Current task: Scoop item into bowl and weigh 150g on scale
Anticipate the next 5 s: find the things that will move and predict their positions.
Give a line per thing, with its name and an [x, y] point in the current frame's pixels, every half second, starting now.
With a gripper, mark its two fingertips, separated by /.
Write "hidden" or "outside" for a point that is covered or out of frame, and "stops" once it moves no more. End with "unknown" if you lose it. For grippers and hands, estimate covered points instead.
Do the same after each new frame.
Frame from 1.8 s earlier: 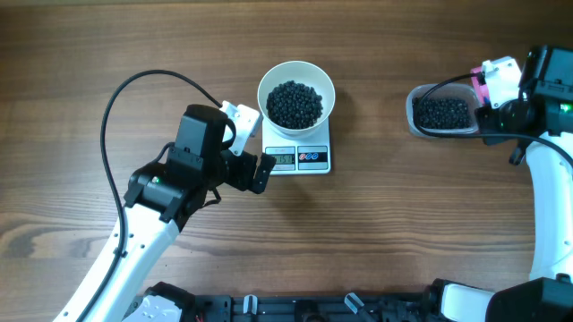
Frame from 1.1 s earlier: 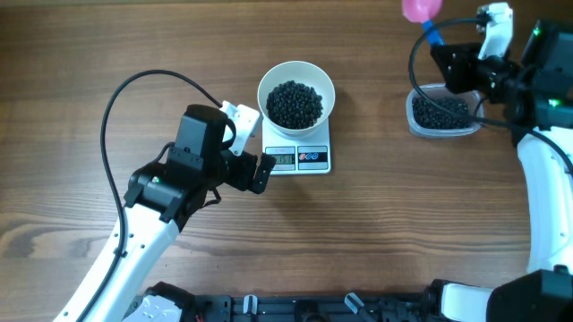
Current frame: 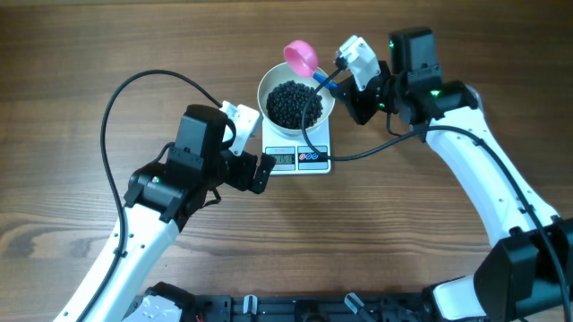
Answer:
pink scoop with blue handle: [306, 63] [311, 73] [303, 81] [300, 80] [325, 63] [392, 36] [459, 9] [467, 5] [464, 7] [461, 41] [454, 72]
robot's right gripper: [334, 92]/[336, 89] [336, 99]/[339, 96] [329, 105]/[331, 102] [327, 108]/[329, 105] [325, 87]/[327, 84] [375, 35]/[379, 32] [476, 36]/[481, 35] [472, 40]/[477, 39] [471, 41]/[475, 40] [468, 76]/[473, 75] [454, 117]/[458, 117]

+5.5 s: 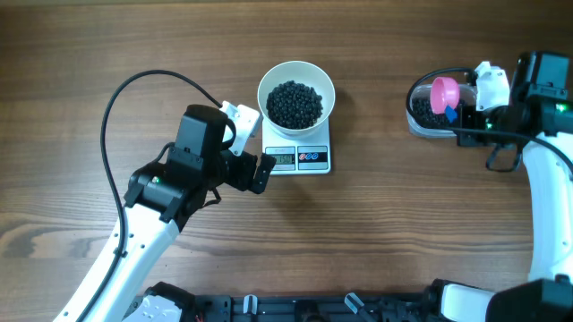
pink scoop with blue handle: [446, 99] [442, 109] [441, 113] stops
robot's right gripper: [455, 127]/[459, 126] [443, 129]/[465, 130] [438, 128]/[485, 134] [452, 127]/[504, 137] [455, 161]/[513, 171] [456, 163]/[512, 175] [456, 163]/[512, 175] [456, 163]/[512, 175] [455, 160]/[510, 173] [451, 151]/[501, 170] [433, 133]/[463, 171]

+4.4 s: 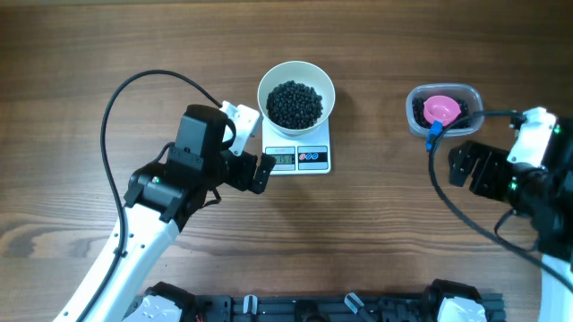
robot's right gripper: [451, 153]/[504, 169] [434, 134]/[466, 171] [435, 140]/[467, 177] [443, 139]/[481, 173] [450, 135]/[485, 168] [441, 131]/[470, 163] [426, 144]/[446, 171] [428, 137]/[441, 159] [433, 136]/[447, 159] [436, 132]/[450, 156] [432, 136]/[444, 158]

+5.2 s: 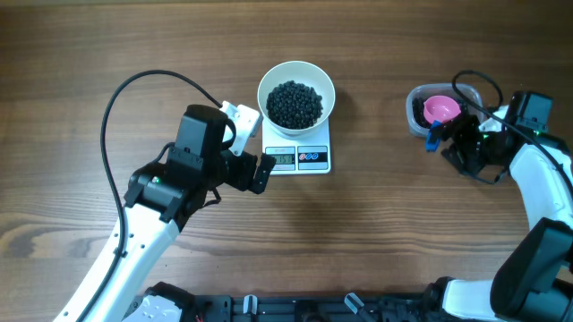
pink scoop with blue handle: [441, 116] [441, 116] [443, 117] [447, 118] [455, 109] [437, 87] [403, 66] [374, 53] [354, 55] [357, 55] [362, 54]
robot's right gripper: [432, 130]/[443, 150] [429, 132]/[438, 149] [429, 134]/[434, 146] [429, 138]/[430, 139] [432, 125]/[433, 127] [423, 113]/[423, 114] [389, 103]/[390, 104] [359, 94]/[361, 94] [350, 99]/[351, 99] [352, 98]/[354, 98] [356, 97]/[361, 96]

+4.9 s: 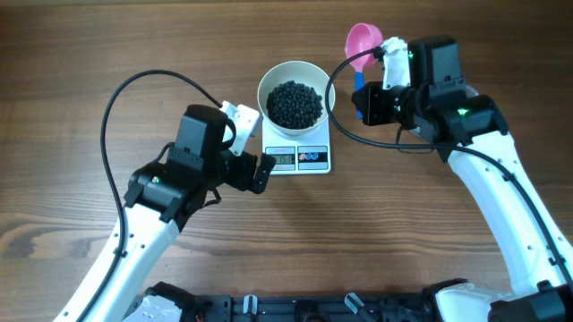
pink scoop with blue handle: [363, 54] [359, 56] [354, 71] [345, 82] [321, 73] [302, 80] [299, 81] [300, 78] [301, 79] [301, 82] [301, 85]
robot's right gripper: [355, 97]/[360, 96] [358, 96]/[361, 96] [361, 96]/[363, 95] [361, 69]/[363, 69] [335, 69]/[337, 68] [312, 77]/[314, 76] [310, 76]/[311, 75] [309, 78]/[310, 77] [311, 71]/[312, 70] [307, 79]/[309, 78] [308, 85]/[309, 83]

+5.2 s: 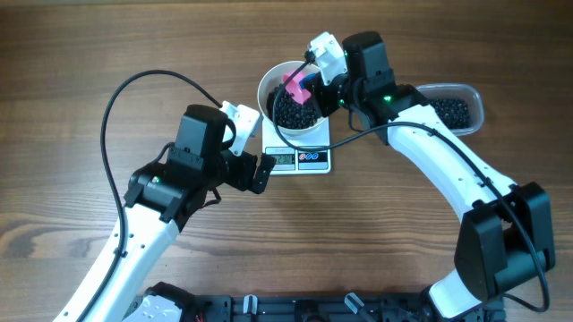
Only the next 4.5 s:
pink scoop with blue handle: [301, 86] [298, 83] [299, 79] [320, 73] [347, 68] [420, 81] [462, 106] [464, 112] [461, 116] [452, 118]
robot's right gripper: [307, 81]/[308, 80] [306, 78]/[307, 77] [309, 71]/[311, 71] [321, 68]/[323, 68] [353, 52]/[355, 53] [451, 76]/[453, 76] [475, 99]/[478, 99] [455, 94]/[457, 93] [436, 105]/[481, 101] [430, 119]/[481, 117]

